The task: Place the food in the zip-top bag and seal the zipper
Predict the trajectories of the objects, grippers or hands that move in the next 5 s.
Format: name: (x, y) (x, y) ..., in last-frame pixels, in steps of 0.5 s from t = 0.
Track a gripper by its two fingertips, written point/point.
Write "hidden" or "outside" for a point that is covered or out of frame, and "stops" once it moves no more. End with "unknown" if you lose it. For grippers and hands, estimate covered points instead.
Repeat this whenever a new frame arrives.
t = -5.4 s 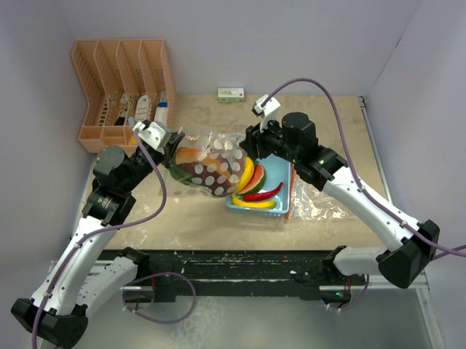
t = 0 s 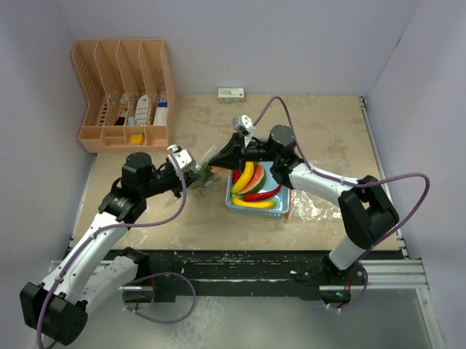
polka-dot zip bag with food: (205, 173) (206, 177) (208, 182) (210, 186) (211, 188) (211, 188) (211, 188) (209, 189) (206, 189) stops
robot's right gripper: (208, 162)/(208, 162) (217, 159)/(220, 141) (210, 164)/(211, 145) (205, 164)/(202, 148) (201, 178)/(198, 168) (199, 175)/(197, 168) (198, 173)/(198, 173) (198, 172)/(198, 171) (203, 166)/(203, 166) (208, 161)/(208, 161) (209, 155)/(209, 155)

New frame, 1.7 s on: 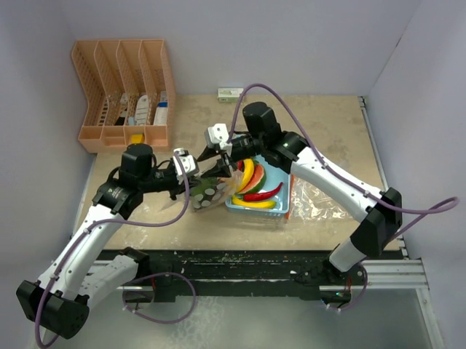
polka-dot zip bag with food: (210, 188) (211, 188) (211, 188) (210, 188) (207, 189) (204, 190) (203, 189) (202, 189) (202, 191) (199, 190) (194, 188)
robot's left gripper: (201, 182)/(201, 182) (201, 182)/(201, 182) (201, 182)/(201, 182) (199, 181)/(199, 181) (195, 178)/(195, 178) (196, 174)/(196, 174) (196, 170)/(196, 170) (195, 172)/(195, 172) (195, 182)/(195, 182) (190, 171)/(190, 171) (189, 170)/(189, 170)
robot's right gripper: (201, 175)/(197, 161) (199, 175)/(197, 167) (199, 175)/(198, 172) (198, 173)/(198, 173) (199, 170)/(199, 170) (207, 163)/(207, 163) (209, 159)/(209, 158) (215, 151)/(214, 144) (216, 141)/(215, 127) (206, 165)/(203, 152) (200, 164)/(197, 152)

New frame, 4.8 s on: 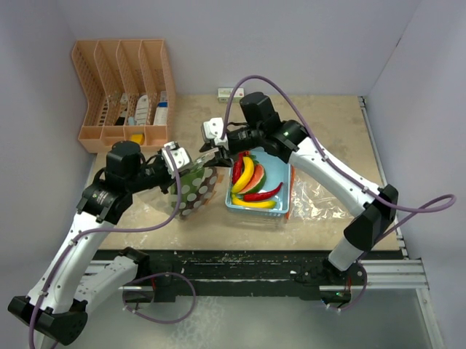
polka-dot zip bag with food: (194, 188) (193, 188) (191, 188) (180, 186) (175, 185) (176, 185) (181, 183) (186, 183) (180, 185) (175, 188) (176, 189)
robot's left gripper: (189, 170)/(189, 170) (189, 170)/(189, 170) (189, 169)/(189, 169) (177, 162)/(177, 162) (176, 162)/(176, 162) (176, 161)/(176, 161) (184, 160)/(184, 160) (189, 161)/(189, 161) (182, 162)/(182, 162) (176, 164)/(176, 164) (179, 166)/(179, 166)
robot's right gripper: (203, 165)/(200, 152) (198, 164)/(196, 156) (196, 160)/(196, 159) (192, 156)/(191, 155) (192, 154)/(192, 152) (193, 152)/(193, 150) (196, 151)/(196, 149) (193, 151)/(193, 149) (198, 150)/(201, 134) (203, 145)/(206, 132) (198, 158)/(197, 145)

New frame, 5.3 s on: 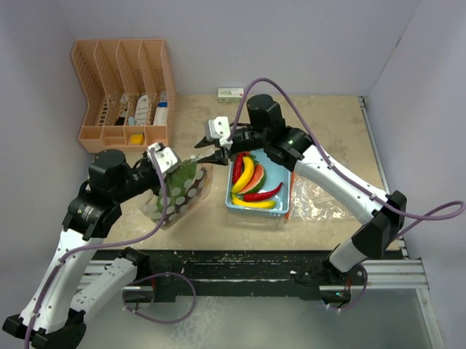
polka-dot zip bag with food: (177, 190) (175, 189) (174, 188) (172, 187) (169, 186) (165, 190) (160, 194) (156, 198) stops
robot's left gripper: (179, 166)/(179, 166) (179, 166)/(179, 166) (180, 165)/(180, 165) (174, 162)/(174, 162) (168, 160)/(168, 160) (166, 160)/(166, 160) (150, 155)/(151, 156) (133, 147)/(164, 154) (156, 142)/(183, 153) (160, 141)/(186, 154) (162, 143)/(188, 156)
robot's right gripper: (197, 160)/(195, 148) (192, 162)/(190, 153) (190, 157)/(190, 155) (190, 156)/(190, 154) (205, 144)/(205, 142) (210, 146)/(212, 129) (217, 123)/(231, 100) (253, 128)/(274, 125) (301, 145)/(322, 155) (304, 161)/(321, 169) (301, 171)/(311, 174)

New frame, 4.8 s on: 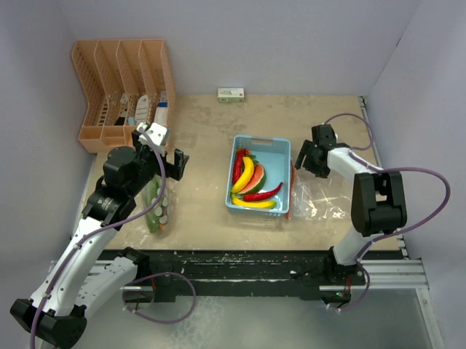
clear bag with orange zipper: (323, 190) (321, 193) (313, 159) (282, 150) (265, 146) (244, 141) (214, 135) (186, 132) (191, 142) (196, 151) (200, 159)
robot's left gripper: (161, 143)/(187, 155) (162, 143)/(188, 156) (171, 141)/(196, 155) (211, 133)/(224, 147) (234, 138)/(244, 151) (241, 141)/(248, 146) (230, 139)/(230, 139) (182, 128)/(182, 128) (194, 156)/(194, 156) (200, 155)/(200, 155) (201, 154)/(201, 154)
robot's right gripper: (299, 168)/(316, 174) (306, 175)/(306, 175) (318, 139)/(318, 139) (284, 125)/(284, 125) (263, 122)/(263, 122) (259, 122)/(259, 122) (264, 121)/(264, 121) (263, 116)/(266, 116) (258, 138)/(267, 138) (253, 158)/(264, 158) (248, 167)/(259, 167)

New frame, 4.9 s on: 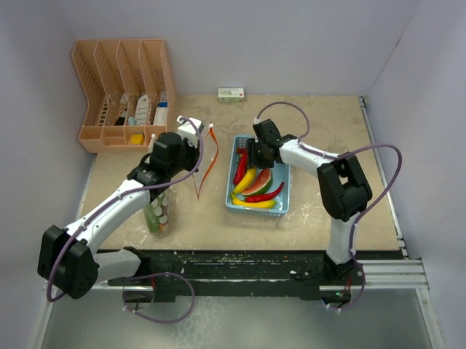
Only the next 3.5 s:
clear bag with orange zipper: (200, 159) (200, 159) (200, 158) (205, 154) (208, 152) (212, 148) (212, 145) (209, 143)
yellow banana: (248, 175) (250, 163) (252, 146) (238, 137) (224, 133) (230, 128) (223, 139) hidden
red chili pepper: (241, 167) (243, 161) (244, 173) (243, 183) (242, 181) (242, 181) hidden hidden
robot's left gripper: (201, 154)/(201, 154) (200, 155)/(200, 155) (201, 155)/(201, 155) (206, 147)/(206, 147) (211, 149)/(211, 149) (211, 143)/(211, 143) (212, 140)/(212, 140) (210, 136)/(210, 136)
robot's right gripper: (248, 167)/(259, 167) (250, 167)/(256, 167) (254, 128)/(261, 127) (233, 136)/(239, 133) (224, 120)/(231, 118) (234, 118)/(243, 115) (227, 127)/(235, 124) (212, 142)/(237, 132)

